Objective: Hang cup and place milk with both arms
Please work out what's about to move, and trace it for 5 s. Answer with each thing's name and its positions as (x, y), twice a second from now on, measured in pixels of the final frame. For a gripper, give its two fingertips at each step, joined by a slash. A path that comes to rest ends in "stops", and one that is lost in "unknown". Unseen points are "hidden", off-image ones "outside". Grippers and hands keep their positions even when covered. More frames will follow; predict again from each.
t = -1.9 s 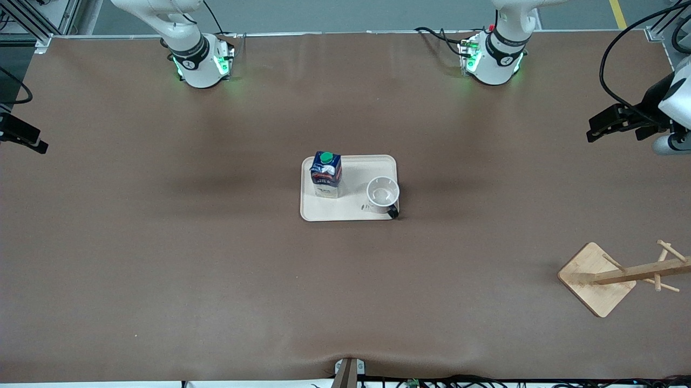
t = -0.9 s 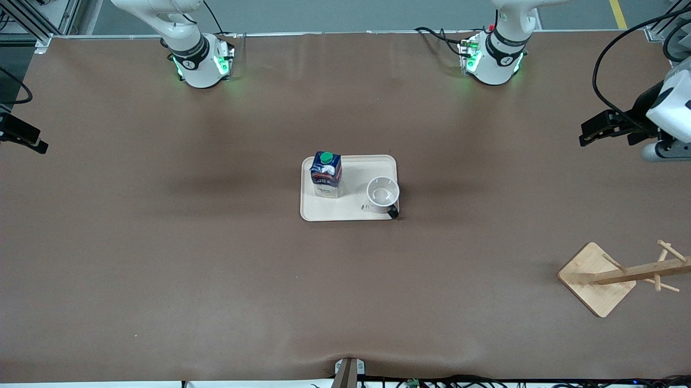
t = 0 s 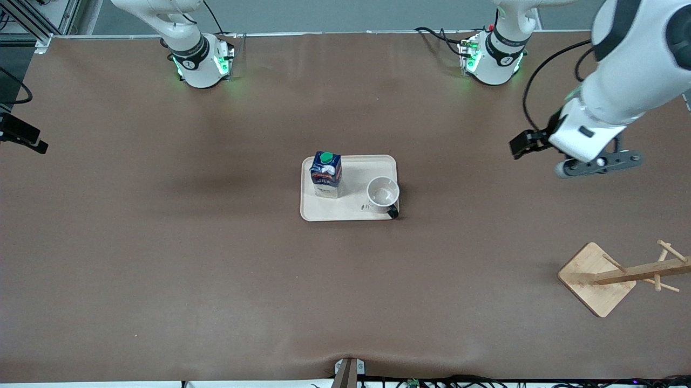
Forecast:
white smiley mug: (382, 195) (382, 195) (382, 195) (382, 195) (382, 195) (379, 202) (394, 214) (446, 228) (497, 222) (542, 217) (584, 213)
robot's left gripper: (517, 155)/(557, 149) (458, 175)/(492, 163) (414, 190)/(442, 177) (388, 186)/(411, 175) (387, 192)/(396, 188) (389, 197)/(390, 196) (403, 207)/(404, 207) (459, 224)/(460, 223) (514, 219)/(516, 218) (564, 215)/(566, 215) (602, 211)/(605, 211)
robot's right gripper: (0, 148)/(45, 150) (0, 148)/(45, 150) (2, 148)/(46, 150) (7, 151)/(51, 153) (29, 164)/(71, 165) (54, 167)/(93, 166) (120, 159)/(157, 160) (169, 148)/(206, 149) (239, 144)/(271, 152) (295, 147)/(324, 157) (308, 158)/(335, 170)

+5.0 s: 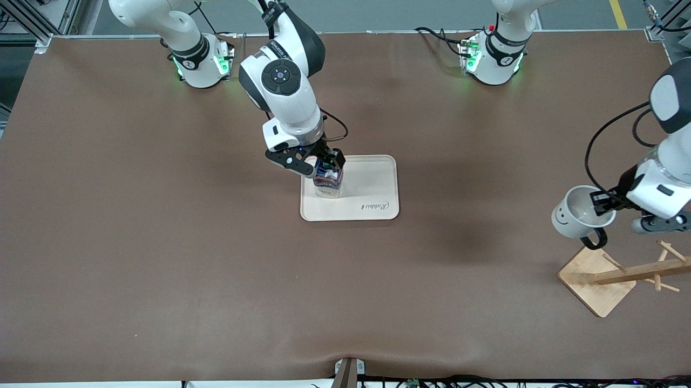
white smiley mug: (582, 213) (612, 213) (629, 218) (639, 220) (646, 220) (647, 220) (648, 222) (652, 224) (644, 263) (644, 263) (645, 257)
blue and white milk carton: (327, 175) (328, 174) (329, 174) (330, 174) (329, 173) (328, 173) (327, 173) (328, 174) (327, 174) (322, 176) (255, 174)
robot's left gripper: (599, 212)/(601, 211) (634, 211)/(636, 211) (642, 217)/(644, 217) (660, 220)/(662, 220) (662, 219)/(664, 219) (664, 220)/(666, 220) (666, 221)/(668, 222) (670, 223)/(672, 223) (659, 224)/(690, 227) (655, 206)/outside (653, 187)/outside
robot's right gripper: (307, 157)/(335, 169) (306, 158)/(334, 170) (310, 159)/(339, 170) (310, 161)/(338, 173) (307, 161)/(335, 174) (303, 160)/(331, 172) (308, 161)/(337, 172) (312, 163)/(341, 172) (311, 168)/(337, 175) (312, 171)/(330, 176) (260, 166)/(279, 175)

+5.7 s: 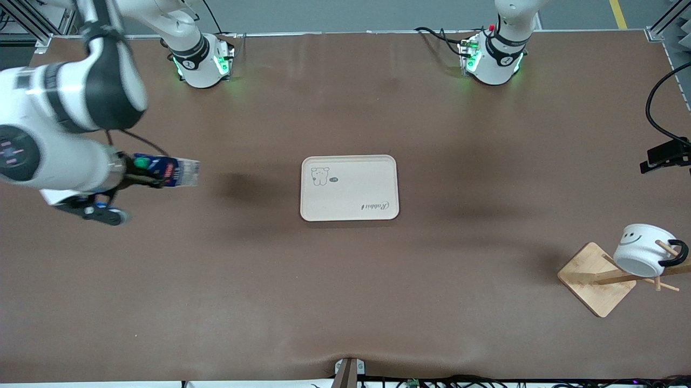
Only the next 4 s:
blue and white milk carton: (166, 171) (154, 175) (143, 178) (137, 178) (140, 174) stops
robot's left gripper: (643, 170)/(689, 173) (629, 146)/(677, 150) (599, 130)/(646, 136) (592, 134)/(638, 135) (595, 141)/(640, 136) (598, 127)/(644, 120) (599, 125)/(645, 118) (607, 128)/(652, 120) (601, 128)/(646, 121)
robot's right gripper: (138, 173)/(160, 179) (101, 183)/(120, 189) (104, 182)/(121, 187) (103, 177)/(127, 184) (101, 174)/(130, 183) (74, 178)/(106, 188) (36, 182)/(72, 190) (30, 162)/(66, 167) (24, 148)/(64, 148)

